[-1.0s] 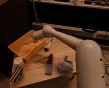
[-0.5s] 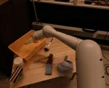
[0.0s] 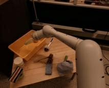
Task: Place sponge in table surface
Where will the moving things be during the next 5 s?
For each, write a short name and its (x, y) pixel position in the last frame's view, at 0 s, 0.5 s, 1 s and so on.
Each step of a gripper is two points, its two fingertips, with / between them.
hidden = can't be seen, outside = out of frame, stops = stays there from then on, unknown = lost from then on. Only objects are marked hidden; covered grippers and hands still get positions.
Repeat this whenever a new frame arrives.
robot's right gripper: (24, 43)/(29, 35) (24, 43)/(29, 35) (25, 43)/(29, 35) (31, 43)/(30, 32) (35, 43)/(33, 32) (34, 46)/(28, 34) (44, 50)/(35, 41) (46, 55)/(34, 49) (46, 56)/(34, 50) (48, 62)/(35, 60) (48, 65)/(35, 65)

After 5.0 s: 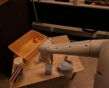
gray-blue sponge: (49, 69) (49, 69) (49, 69) (48, 69) (47, 69) (46, 69) (50, 63) (55, 57) (56, 54) (56, 56) (56, 56)
robot's right gripper: (48, 65)/(35, 65) (49, 68)/(36, 68) (51, 70)/(39, 71) (53, 69)/(41, 69) (50, 69)/(41, 69) (46, 69)/(44, 69) (48, 63)/(48, 63) (53, 55)/(53, 55) (55, 54)/(54, 53) (56, 57)/(52, 55) (59, 57)/(50, 53)

